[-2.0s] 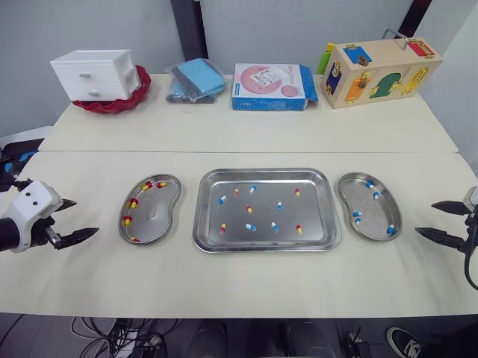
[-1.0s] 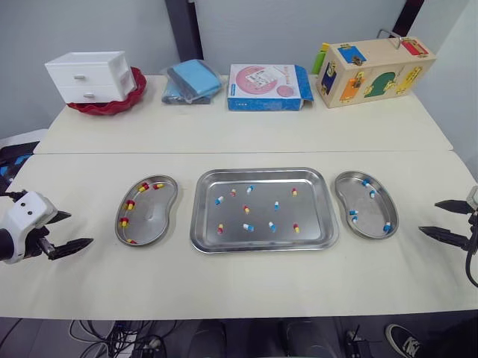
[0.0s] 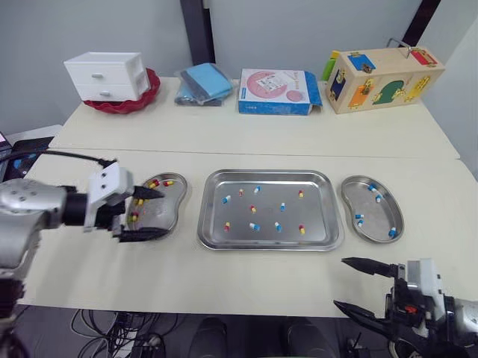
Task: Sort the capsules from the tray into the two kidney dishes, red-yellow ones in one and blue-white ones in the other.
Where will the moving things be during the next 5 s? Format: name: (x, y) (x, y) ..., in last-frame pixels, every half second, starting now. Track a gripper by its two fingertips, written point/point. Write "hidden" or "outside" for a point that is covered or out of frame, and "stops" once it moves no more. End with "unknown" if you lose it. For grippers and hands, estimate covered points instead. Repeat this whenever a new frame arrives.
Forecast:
red-yellow capsule: (227, 227) (227, 227) (227, 227) (228, 227) (228, 226) (228, 225) (210, 218) (187, 211) (169, 207) (158, 204) (158, 204)
left gripper: (165, 195)/(170, 231) (223, 202)/(216, 236) (226, 208)/(220, 237) (229, 214)/(224, 238) (231, 220)/(227, 237) (231, 221)/(229, 231) (215, 214)/(213, 222) (190, 203)/(193, 218) (167, 193)/(176, 217) (151, 188)/(165, 217) (146, 191)/(161, 216)
right gripper: (341, 260)/(333, 301) (335, 258)/(322, 295) (335, 257)/(321, 293) (335, 256)/(319, 291) (334, 255)/(318, 290) (333, 253)/(317, 288) (328, 258)/(315, 298) (323, 260)/(313, 303) (321, 257)/(313, 299) (320, 255)/(312, 296) (320, 254)/(312, 295)

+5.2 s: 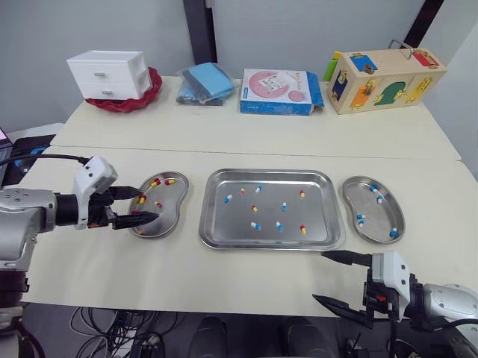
red-yellow capsule: (158, 204) (158, 204) (157, 205) (156, 205) (153, 207) (151, 207) (151, 207) (151, 207) (148, 208) stops
blue-white capsule: (228, 198) (228, 198) (227, 198) (226, 198) (223, 200) (223, 200) (223, 200) (223, 200) (220, 200) stops
left gripper: (143, 192)/(159, 216) (142, 204)/(150, 209) (125, 206)/(138, 214) (56, 233)/(79, 250) (40, 241)/(66, 262) (71, 244)/(98, 266) (110, 247)/(139, 270) (148, 251)/(179, 274) (156, 253)/(187, 276) (155, 255)/(186, 277) (154, 256)/(185, 279)
right gripper: (320, 254)/(312, 295) (320, 252)/(311, 293) (331, 252)/(322, 292) (403, 240)/(392, 270) (432, 232)/(420, 259) (380, 218)/(370, 243) (311, 201)/(304, 224) (242, 185)/(237, 206) (224, 187)/(220, 206) (220, 192)/(216, 208) (219, 196)/(217, 202)

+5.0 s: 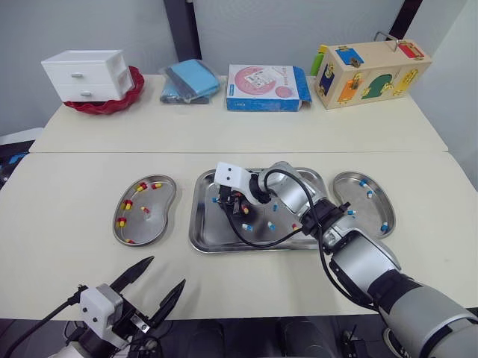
red-yellow capsule: (145, 210) (149, 208) (153, 207) (152, 207) (153, 207) (155, 206) (159, 204) (160, 204) (157, 205) (155, 206) hidden
blue-white capsule: (217, 200) (251, 197) (338, 202) (375, 209) (369, 217) (365, 223) stops
blue-white capsule: (247, 227) (250, 227) (252, 227) stops
left gripper: (154, 256)/(185, 279) (171, 255)/(195, 286) (199, 255)/(213, 299) (208, 254)/(220, 302) (208, 254)/(220, 301) (196, 251)/(210, 296) (168, 246)/(184, 284) (165, 221)/(178, 255) (199, 177)/(204, 209) (235, 182)/(235, 209) (236, 187)/(237, 207)
right gripper: (219, 196)/(217, 202) (254, 195)/(253, 200) (341, 201)/(339, 206) (386, 205)/(380, 213) (400, 205)/(385, 221) (397, 217)/(378, 242) (367, 248)/(354, 282) (346, 264)/(333, 301) (339, 258)/(320, 289) (335, 253)/(313, 282) (336, 254)/(314, 282)

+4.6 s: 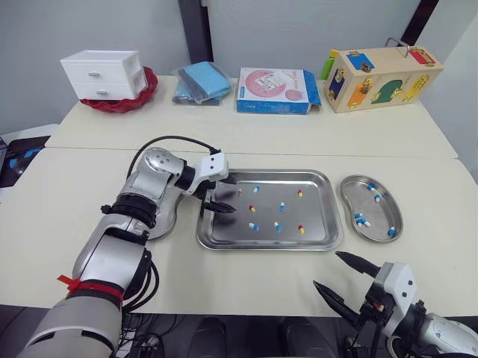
left gripper: (237, 183)/(237, 210) (236, 188)/(238, 206) (240, 186)/(243, 204) (241, 188)/(243, 200) (238, 188)/(240, 197) (217, 186)/(220, 195) (195, 185)/(200, 194) (221, 175)/(226, 198) (233, 180)/(238, 202) (234, 184)/(238, 200) (234, 188)/(237, 198)
right gripper: (335, 252)/(313, 280) (336, 254)/(314, 283) (334, 258)/(312, 287) (335, 252)/(312, 281) (335, 247)/(312, 277) (331, 245)/(313, 279) (327, 243)/(313, 282) (329, 247)/(312, 283) stops

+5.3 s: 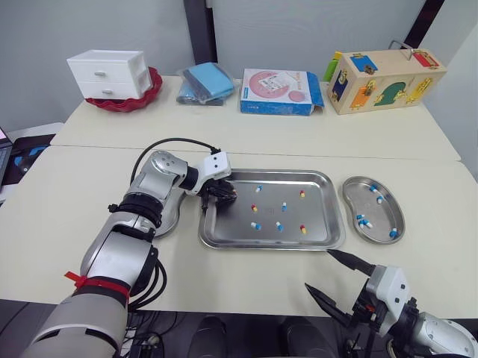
red-yellow capsule: (235, 193) (204, 184) (164, 196) (162, 194) (162, 197) (163, 204) stops
left gripper: (235, 189)/(237, 196) (204, 181)/(205, 188) (165, 193)/(169, 202) (160, 187)/(171, 207) (156, 188)/(170, 212) (145, 202)/(156, 222) (122, 210)/(133, 226) (78, 244)/(96, 265) (81, 255)/(99, 281) (120, 249)/(131, 284) (150, 249)/(160, 290)
right gripper: (326, 250)/(305, 283) (318, 255)/(301, 296) (317, 249)/(302, 291) (318, 250)/(303, 291) (321, 249)/(306, 290) (336, 243)/(322, 283) (369, 238)/(357, 274) (417, 239)/(406, 269) (428, 236)/(417, 263) (423, 237)/(413, 265) (380, 232)/(372, 266)

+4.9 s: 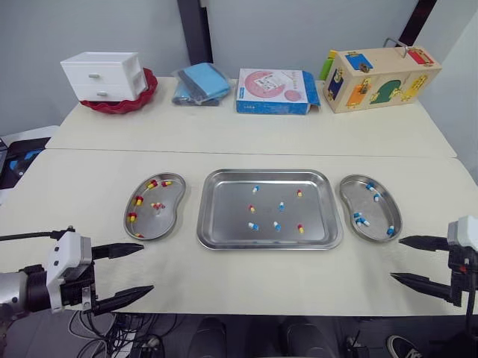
blue-white capsule: (253, 226) (252, 226) (255, 225) (253, 225) (253, 222) (281, 211) (383, 207) (392, 211) (389, 220) stops
left gripper: (144, 247)/(154, 286) (171, 258)/(187, 303) (181, 254)/(201, 298) (177, 255)/(197, 296) (175, 255)/(194, 296) (183, 255)/(199, 300) (203, 258)/(210, 311) (205, 257)/(211, 308) (204, 257)/(211, 307) (168, 240)/(183, 280) (126, 249)/(146, 283)
right gripper: (398, 241)/(390, 274) (310, 198)/(300, 236) (267, 211)/(254, 236) (260, 216)/(253, 231) (255, 219)/(254, 225) (284, 209)/(283, 215) (385, 206)/(383, 212) (397, 208)/(391, 214) (405, 201)/(382, 217) (404, 236)/(388, 265) (394, 255)/(387, 290)

